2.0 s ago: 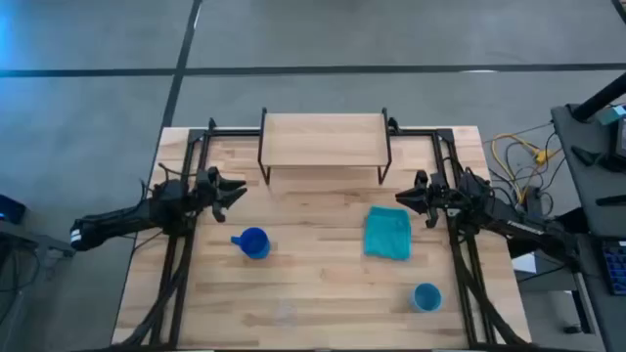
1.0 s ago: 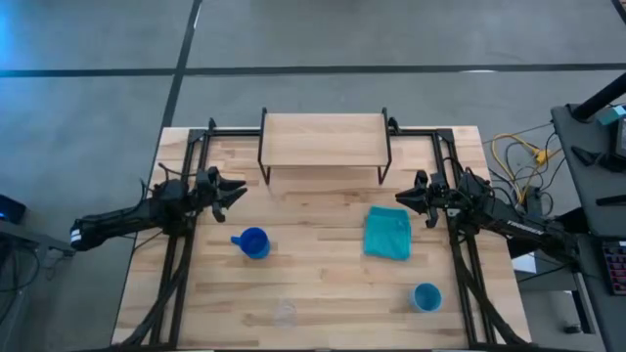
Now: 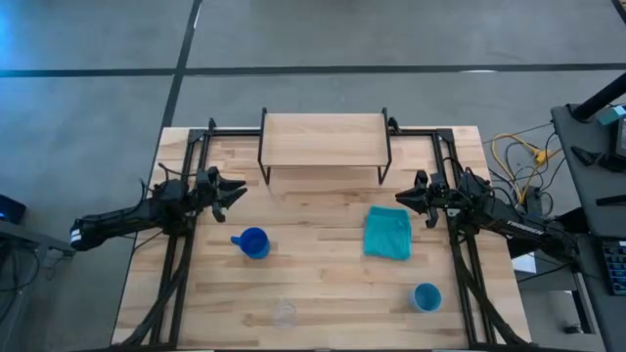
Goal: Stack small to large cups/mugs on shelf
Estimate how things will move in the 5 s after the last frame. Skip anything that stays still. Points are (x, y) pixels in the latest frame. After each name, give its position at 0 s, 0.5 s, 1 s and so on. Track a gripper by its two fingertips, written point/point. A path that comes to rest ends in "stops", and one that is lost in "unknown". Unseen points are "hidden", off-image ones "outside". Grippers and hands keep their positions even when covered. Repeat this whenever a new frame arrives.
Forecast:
robot's left gripper: (247, 185)/(249, 191) (247, 185)/(249, 191) (247, 183)/(248, 188) (241, 179)/(241, 185) (232, 157)/(233, 165) (234, 134)/(236, 144) (265, 159)/(265, 166) (283, 213)/(280, 220) (277, 254)/(273, 261) (275, 283)/(268, 289) (288, 284)/(281, 291)
robot's right gripper: (396, 199)/(395, 196) (396, 198)/(396, 195) (397, 195)/(396, 192) (411, 176)/(409, 174) (417, 164)/(416, 162) (433, 146)/(432, 142) (398, 175)/(397, 172) (389, 174)/(389, 171) stops

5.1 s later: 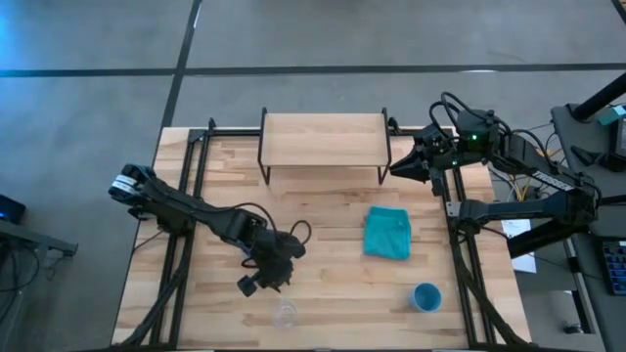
clear plastic cup: (285, 313) (285, 313) (285, 313) (285, 314) (285, 314) (285, 315) (285, 314) (286, 314) (289, 313) (278, 308) (273, 299)
robot's left gripper: (288, 285)/(281, 291) (285, 286)/(277, 290) (285, 292)/(277, 295) (288, 296)/(280, 299) (288, 296)/(280, 300) (286, 297)/(281, 299) (285, 298)/(282, 299) (285, 296)/(284, 297) (286, 294)/(286, 294) (287, 293)/(287, 293) (288, 284)/(287, 285)

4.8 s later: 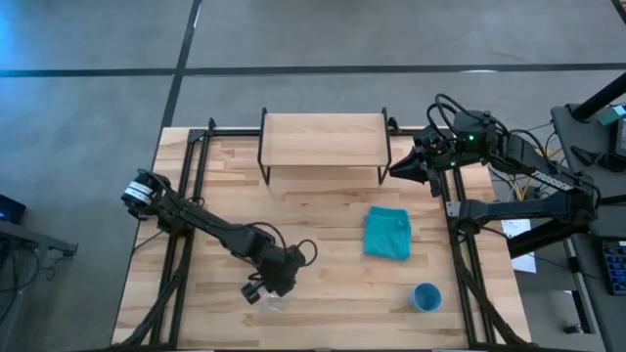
robot's left gripper: (284, 291)/(284, 291) (292, 277)/(287, 282) (288, 274)/(284, 280) (283, 271)/(281, 278) (278, 259)/(278, 266) (252, 280)/(251, 287) (242, 291)/(242, 298) (251, 292)/(253, 298) stops
robot's right gripper: (389, 174)/(388, 171) (389, 174)/(388, 171) (385, 182)/(385, 179) (370, 205)/(369, 203) (345, 254)/(344, 251) (303, 290)/(302, 287) (285, 310)/(285, 305) (290, 304)/(290, 300) stops

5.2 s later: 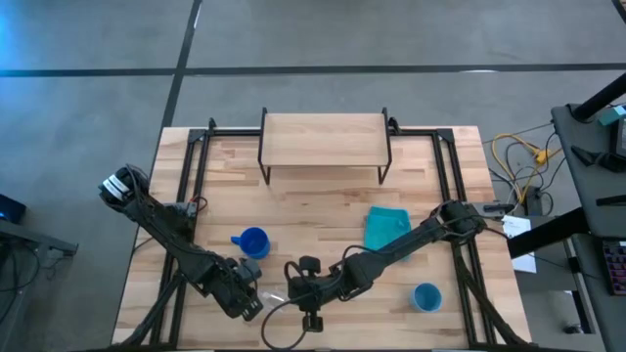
clear plastic cup: (274, 299) (273, 298) (273, 298) (280, 307) (286, 315) (291, 300) (296, 280) (297, 267) (298, 255) stops
robot's left gripper: (255, 294)/(258, 299) (256, 293)/(257, 296) (258, 296)/(258, 296) (265, 305)/(265, 305) (273, 311)/(273, 311) (286, 301)/(286, 301) (277, 273)/(277, 273) (277, 256)/(277, 256) (279, 253)/(279, 253) (282, 247)/(282, 247) (282, 247)/(282, 247)
robot's right gripper: (290, 303)/(290, 298) (289, 301)/(289, 297) (289, 301)/(289, 297) (293, 295)/(293, 291) (297, 282)/(297, 275) (307, 268)/(307, 261) (321, 262)/(320, 253) (312, 243)/(312, 229) (313, 243)/(311, 229) (308, 245)/(307, 231) (306, 245)/(304, 231)

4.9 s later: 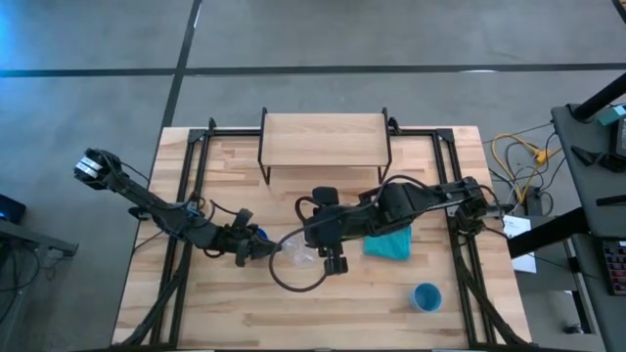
clear plastic cup: (299, 252) (299, 252) (298, 251) (298, 244) (297, 222) (295, 182) (298, 154) (301, 139) (296, 138) stops
robot's left gripper: (282, 247)/(282, 247) (281, 247)/(281, 247) (282, 248)/(282, 248) (282, 246)/(282, 246) (284, 239)/(284, 242) (287, 226)/(287, 231) (288, 191)/(290, 197) (275, 137)/(280, 144) (277, 123)/(281, 129) (280, 129)/(283, 135) (280, 136)/(283, 142)
robot's right gripper: (306, 245)/(304, 231) (302, 248)/(301, 234) (300, 247)/(299, 234) (298, 229)/(298, 229) (298, 207)/(298, 207) (299, 165)/(299, 165) (303, 138)/(303, 138) (307, 120)/(307, 120) (296, 125)/(296, 125) stops

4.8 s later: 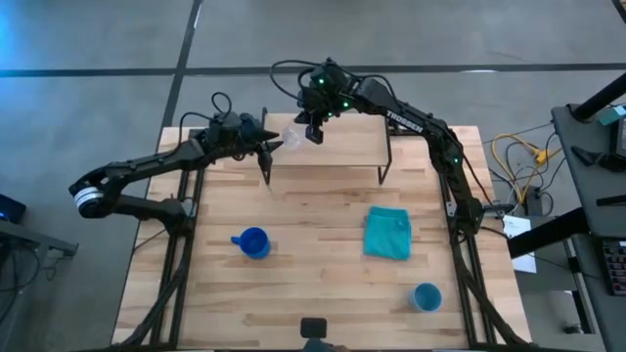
robot's left gripper: (279, 135)/(282, 141) (281, 138)/(285, 144) (282, 139)/(285, 145) (281, 140)/(285, 145) (281, 140)/(285, 146) (282, 140)/(285, 146) (281, 141)/(285, 146) (276, 140)/(280, 145) (272, 130)/(276, 136) (267, 117)/(271, 123) (267, 116)/(271, 122)

